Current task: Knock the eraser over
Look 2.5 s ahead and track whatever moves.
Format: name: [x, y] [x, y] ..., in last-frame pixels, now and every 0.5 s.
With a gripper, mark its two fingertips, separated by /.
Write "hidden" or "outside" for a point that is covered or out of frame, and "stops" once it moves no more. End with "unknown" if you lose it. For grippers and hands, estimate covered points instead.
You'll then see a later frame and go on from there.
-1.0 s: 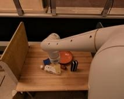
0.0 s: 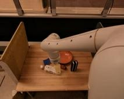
robot's right gripper: [59, 74]/[55, 61] [59, 74]/[55, 61] [58, 71]/[55, 64] [61, 69]/[61, 68] [67, 72]/[67, 71] [74, 73]/[74, 72]

